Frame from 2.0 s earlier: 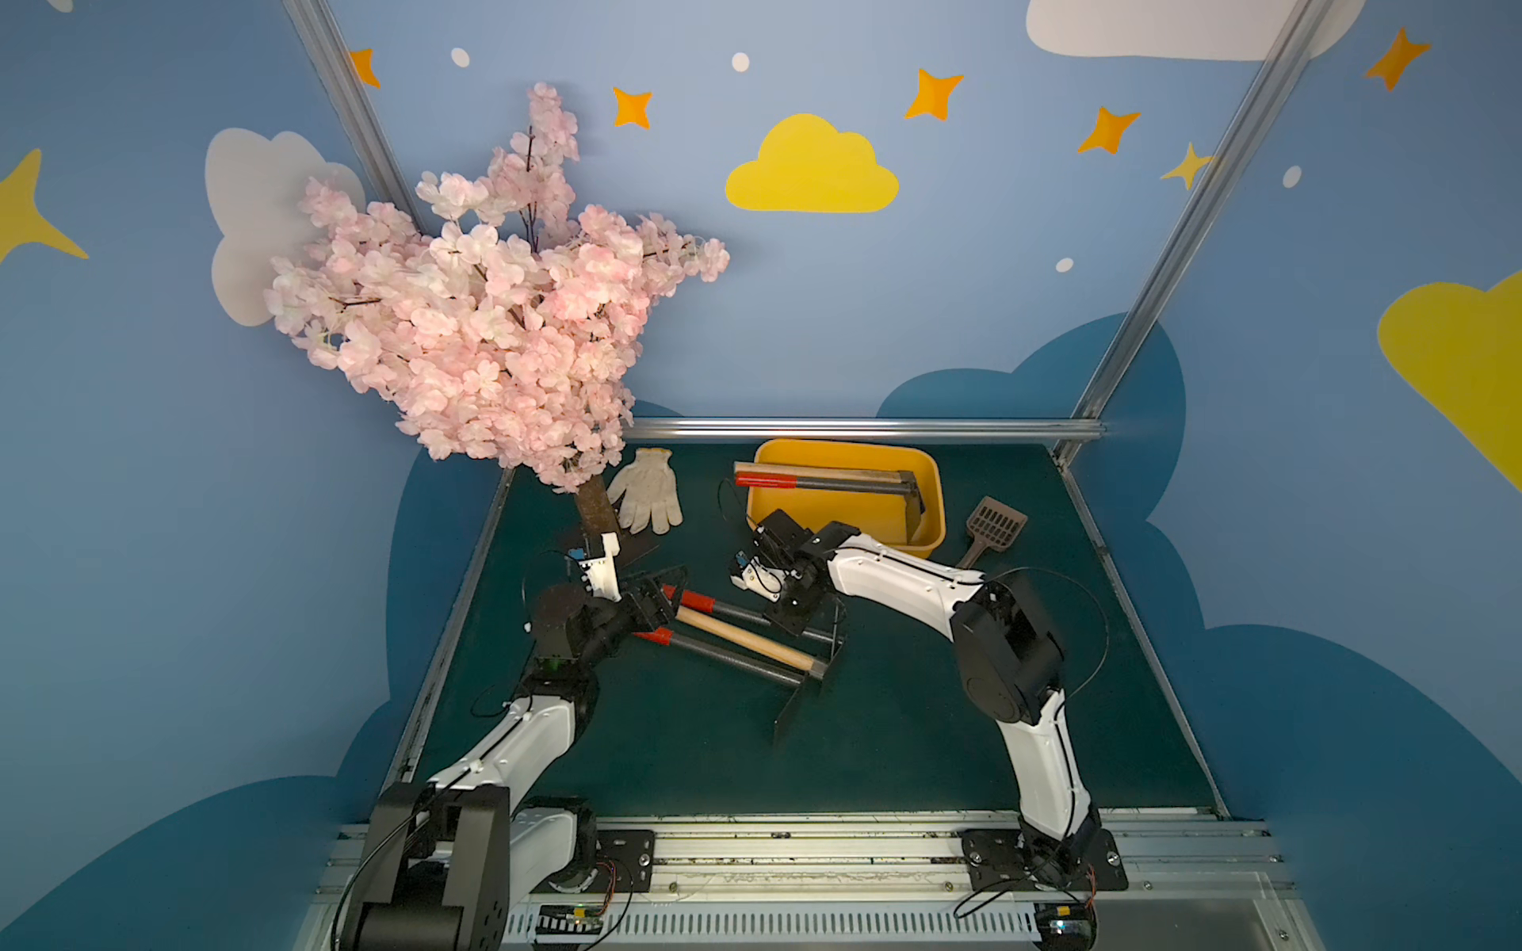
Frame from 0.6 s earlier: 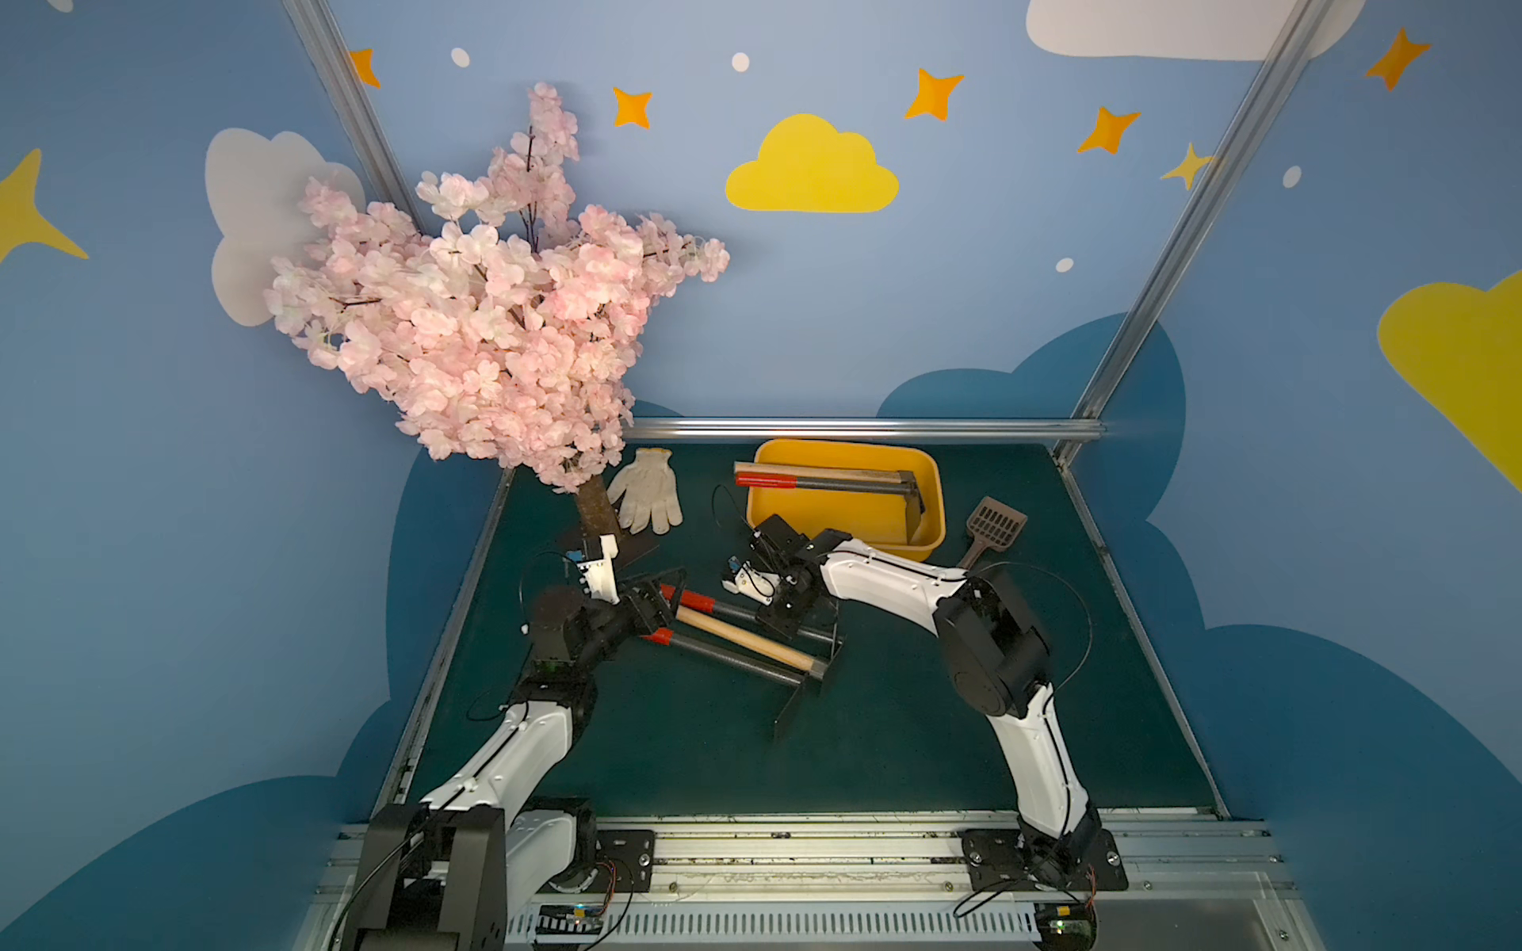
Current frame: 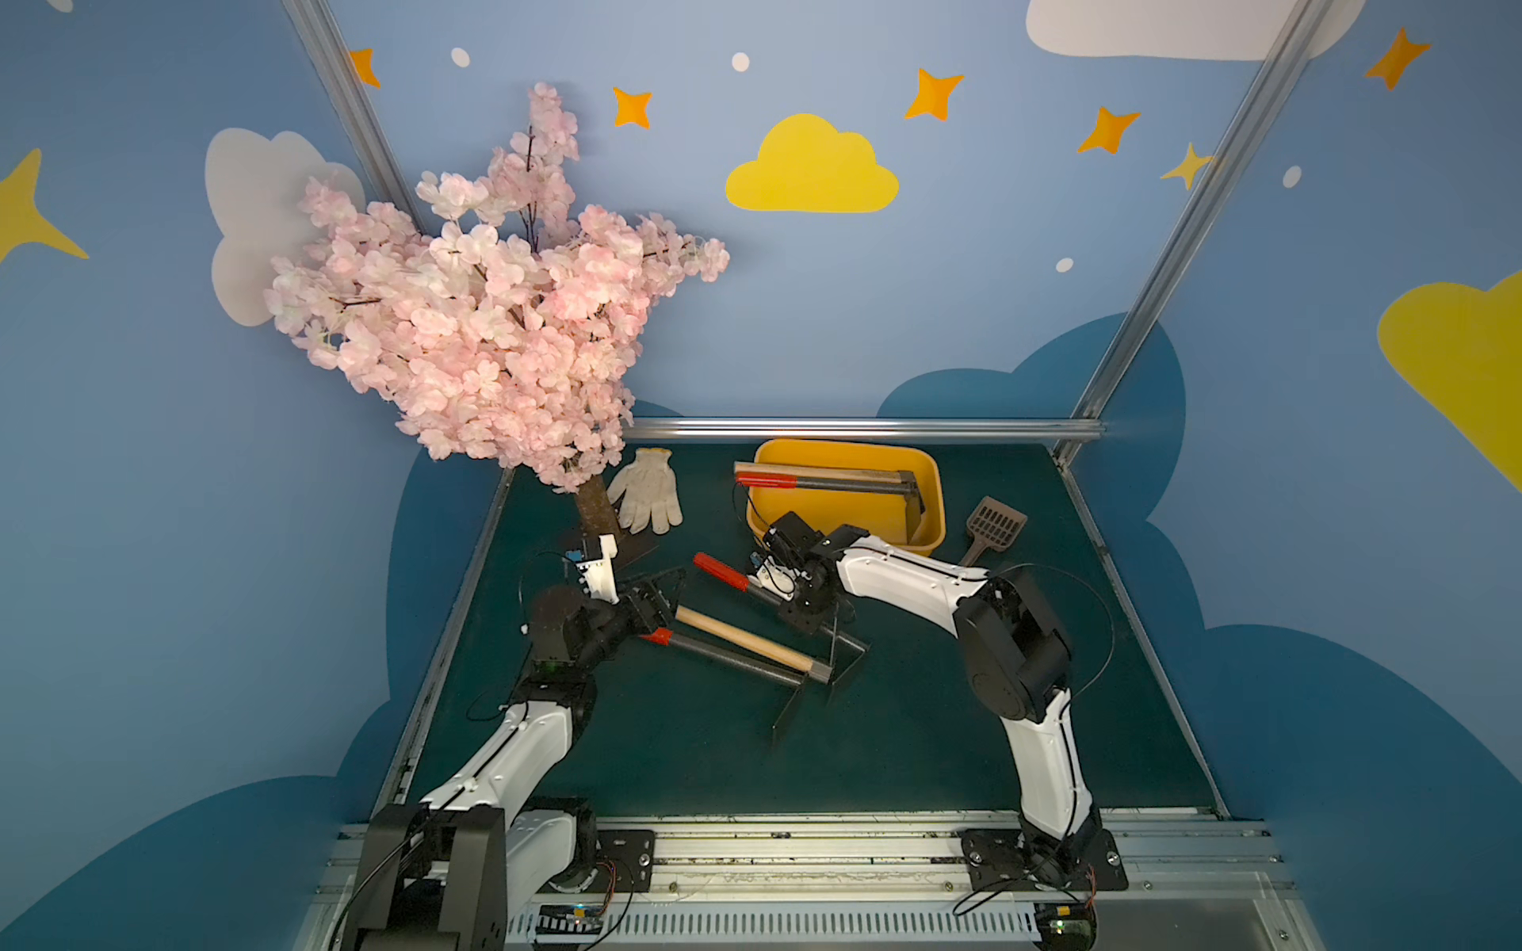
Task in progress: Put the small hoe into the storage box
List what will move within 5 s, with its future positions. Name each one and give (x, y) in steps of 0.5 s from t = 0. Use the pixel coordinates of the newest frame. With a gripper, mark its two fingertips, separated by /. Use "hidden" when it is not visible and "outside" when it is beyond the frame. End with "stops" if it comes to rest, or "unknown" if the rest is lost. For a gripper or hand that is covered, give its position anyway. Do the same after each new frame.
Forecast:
small metal hoe with red grip: (787, 611) (791, 588) (788, 580) (785, 578) (776, 587) (777, 585) (791, 577) (799, 574) (804, 573) (804, 570) (811, 563)
left gripper: (678, 573)/(680, 599) (683, 573)/(686, 597) (701, 555)/(703, 580) (722, 535)/(724, 561) (712, 535)/(721, 557) (713, 526)/(725, 550) (741, 514)/(753, 535) (754, 510)/(766, 530) stops
right gripper: (799, 621)/(808, 609) (808, 604)/(818, 592) (809, 600)/(818, 588) (806, 602)/(816, 590) (797, 610)/(807, 596) (797, 611)/(808, 595) (842, 599)/(861, 588) (864, 622)/(879, 605) (874, 647)/(881, 624) (866, 644)/(873, 625) (885, 631)/(892, 614)

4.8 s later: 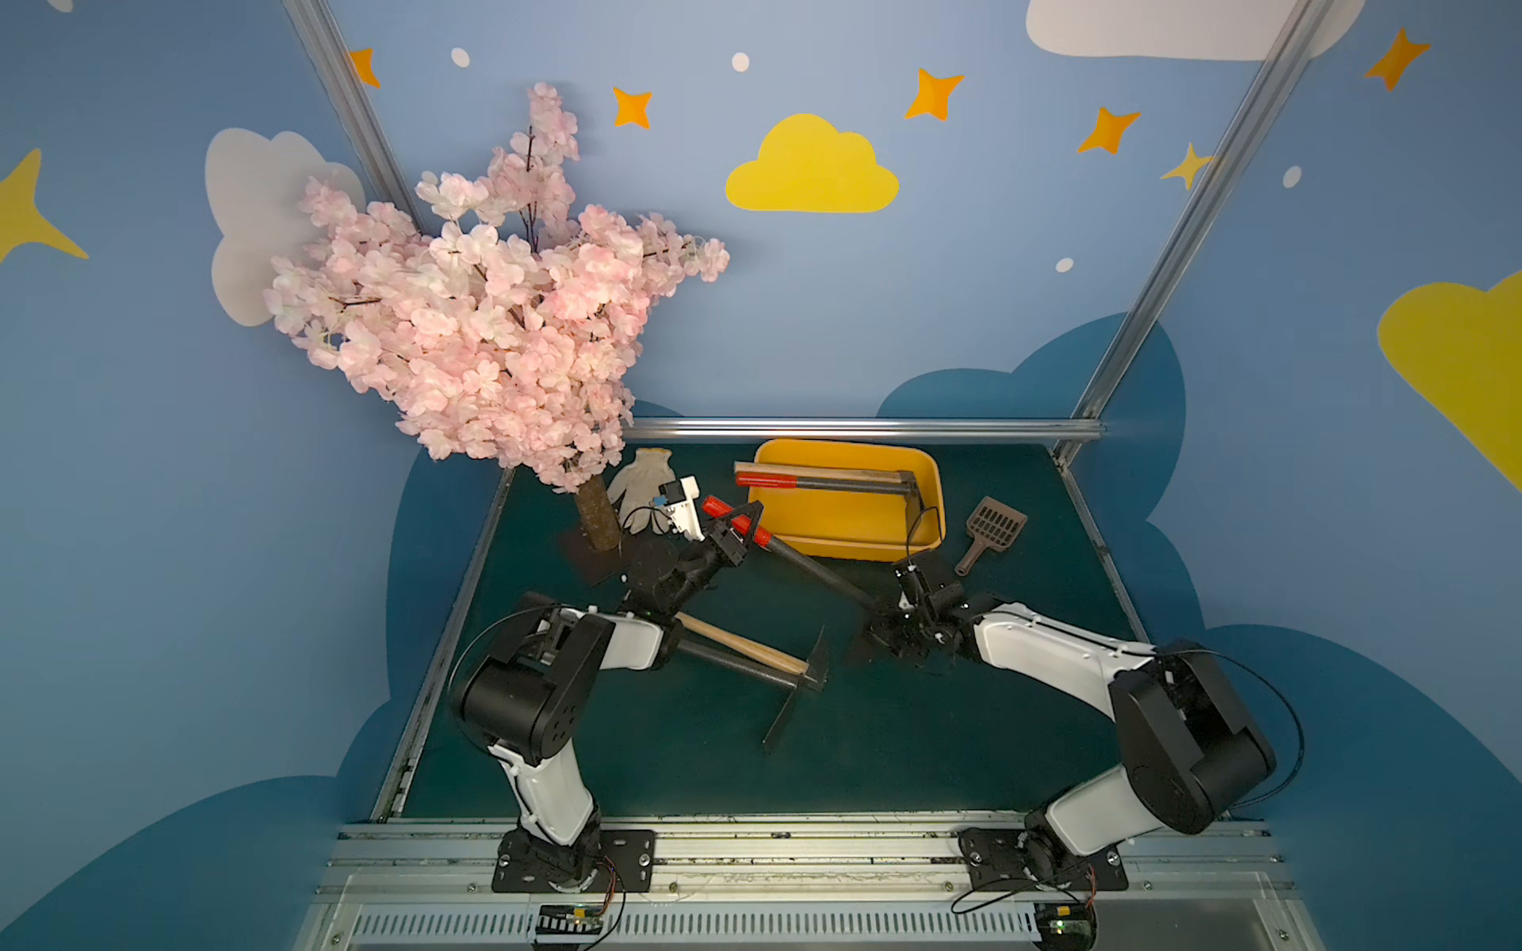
small metal hoe with red grip: (804, 566) (823, 559) (824, 514) (817, 490) (825, 491) stops
left gripper: (752, 506)/(761, 528) (759, 518)/(768, 540) (744, 532)/(750, 556) (710, 544)/(721, 570) (701, 557)/(705, 585) (695, 563)/(697, 589) stops
right gripper: (870, 637)/(878, 621) (906, 621)/(913, 604) (916, 559)/(922, 543) (905, 511)/(917, 504) (911, 509)/(923, 504) (911, 511)/(923, 506) (904, 522)/(916, 518) (904, 523)/(916, 518) (903, 521)/(919, 518) (904, 504)/(925, 505) (883, 495)/(902, 495)

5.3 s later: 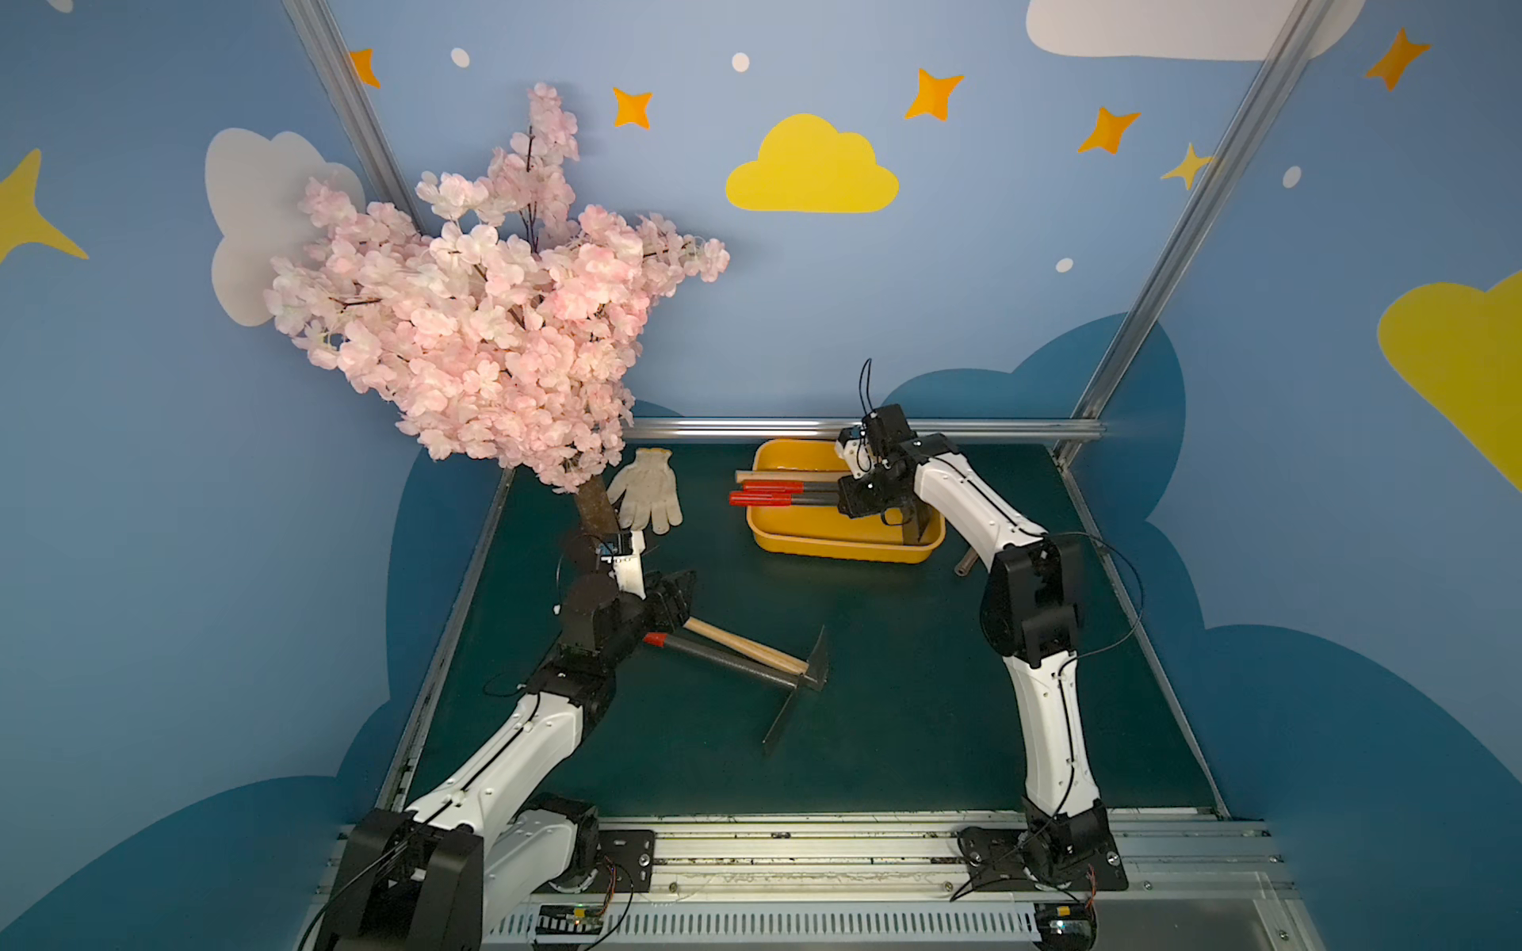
left gripper: (692, 573)/(694, 599) (690, 575)/(692, 599) (690, 575)/(692, 599) (690, 576)/(692, 599) (691, 577)/(693, 601) (699, 572)/(701, 595) (709, 565)/(712, 589) (716, 562)/(718, 586) (704, 567)/(708, 590) (676, 575)/(681, 598) (647, 582)/(654, 606)
right gripper: (844, 514)/(861, 511) (832, 521)/(849, 520) (833, 510)/(850, 512) (841, 499)/(858, 502) (851, 487)/(868, 490) (854, 503)/(871, 505) (869, 508)/(885, 510) (879, 508)/(896, 511) (862, 524)/(880, 527) (813, 573)/(834, 579) (763, 623)/(787, 630)

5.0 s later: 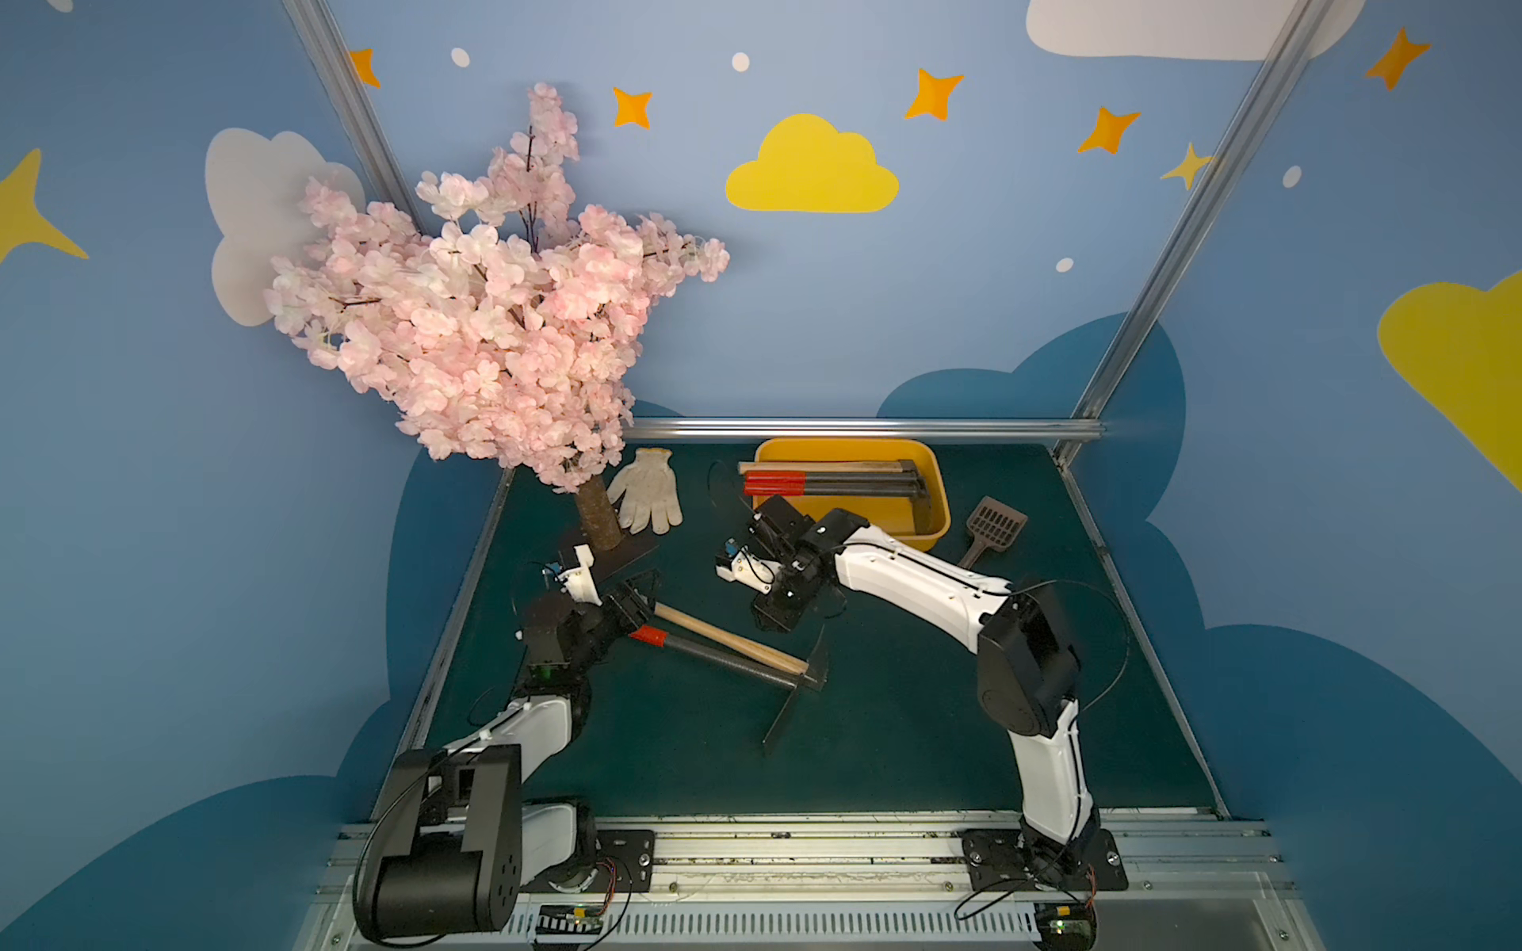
small hoe with wooden handle: (752, 644) (747, 644) (744, 639) (747, 633) (755, 598) (749, 589) (741, 592) stops
left gripper: (647, 582)/(654, 606) (642, 584)/(649, 608) (640, 585)/(647, 609) (640, 585)/(647, 609) (648, 585)/(655, 609) (668, 570)/(677, 592) (676, 554)/(688, 573) stops
right gripper: (763, 623)/(787, 630) (757, 646)/(777, 641) (756, 654)/(769, 643) (761, 649)/(773, 637) (778, 626)/(790, 614) (774, 623)/(786, 611) (768, 626)/(779, 615) (764, 628)/(776, 616) (761, 625)/(778, 613) (795, 630)/(811, 615) (830, 635)/(844, 616)

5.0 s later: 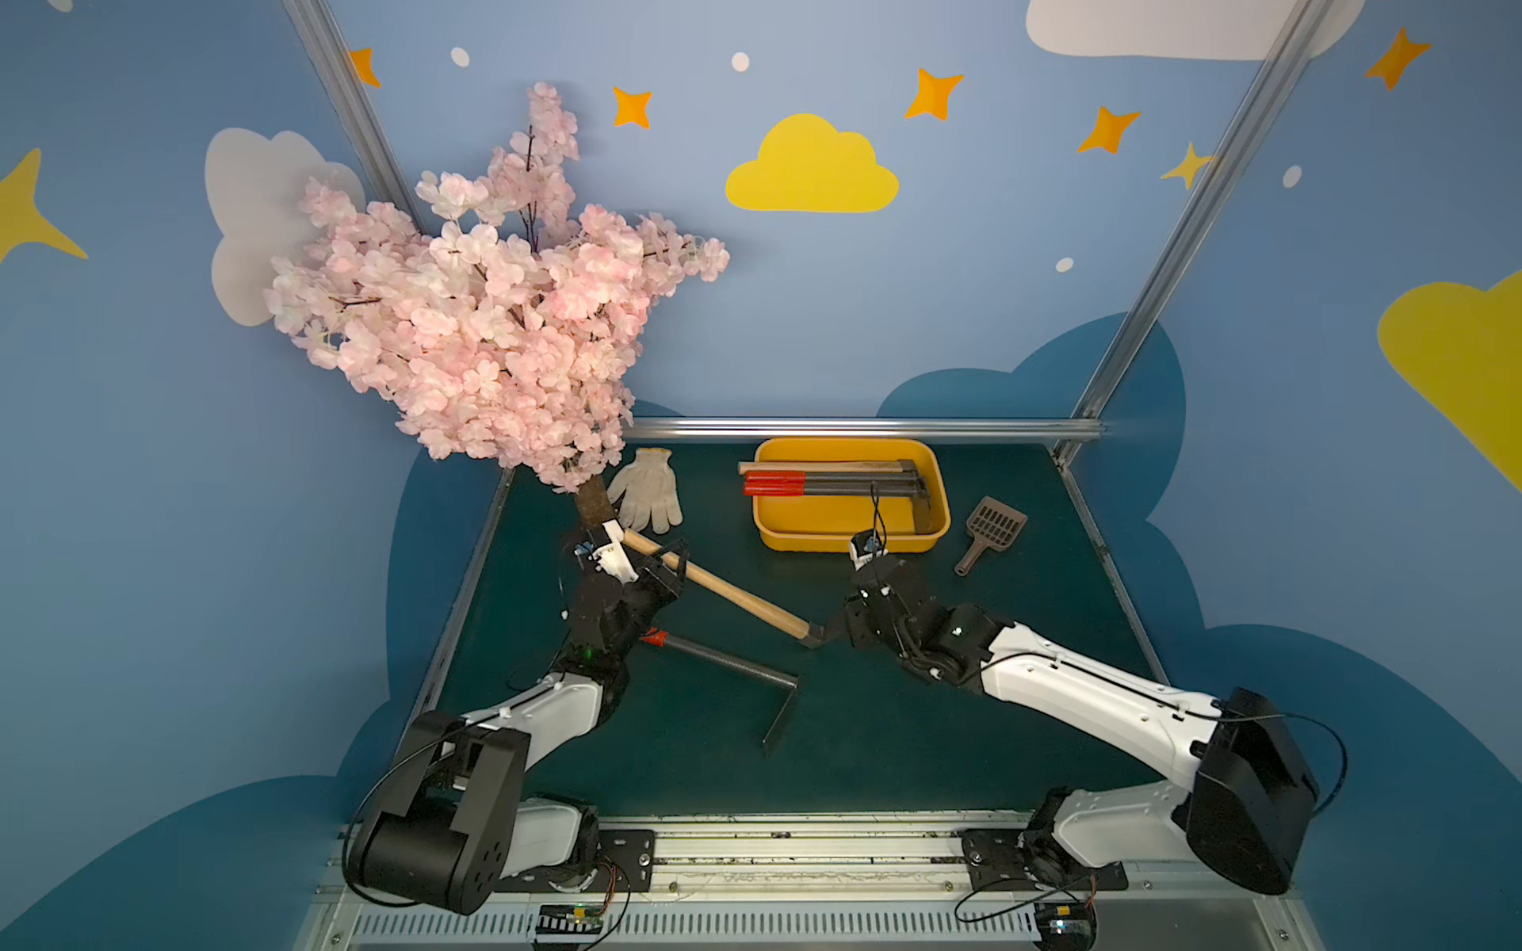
small hoe with wooden handle: (730, 590) (730, 590) (730, 590) (735, 586) (747, 586) (781, 551) (806, 504) (826, 514) stops
left gripper: (668, 549)/(682, 568) (667, 548)/(681, 567) (666, 547)/(680, 566) (669, 550)/(686, 569) (671, 559)/(686, 578) (645, 579)/(656, 600) (625, 592)/(637, 614) stops
right gripper: (830, 635)/(844, 616) (828, 637)/(841, 620) (824, 637)/(832, 621) (828, 628)/(835, 612) (841, 598)/(849, 581) (881, 548)/(889, 533) (897, 486)/(909, 479) (910, 491)/(922, 486) stops

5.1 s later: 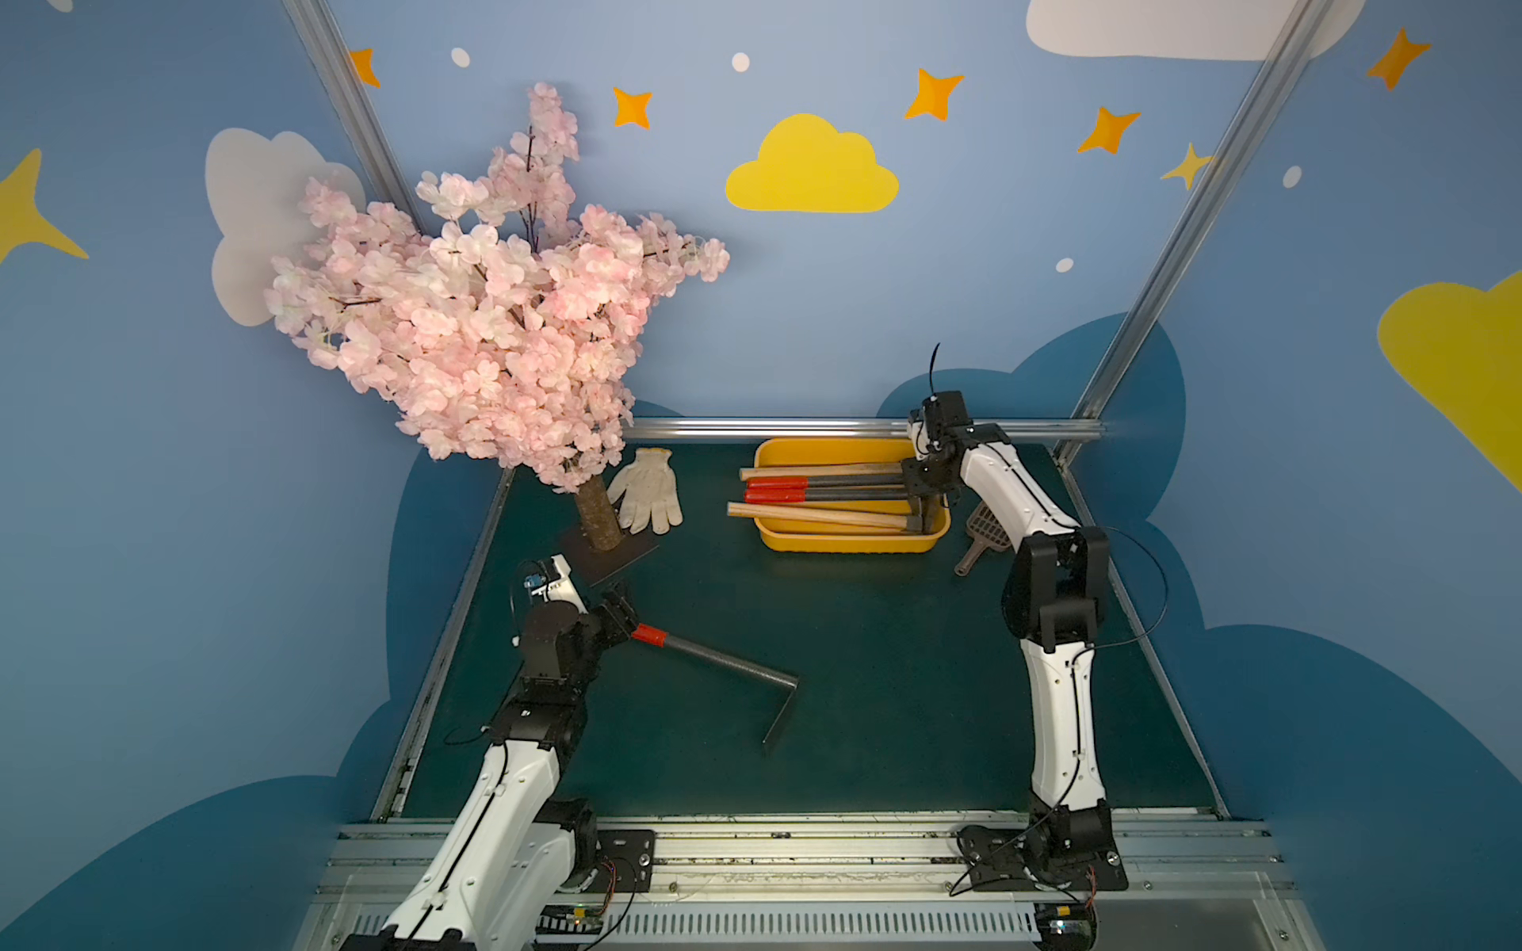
right gripper: (904, 492)/(923, 492) (852, 493)/(871, 499) (827, 507)/(843, 517) (823, 512)/(840, 521) (822, 520)/(839, 530) (798, 570)/(820, 581) (775, 619)/(801, 632) (760, 656)/(786, 666) (754, 671)/(775, 669) (754, 680)/(766, 668) (757, 662)/(769, 651)

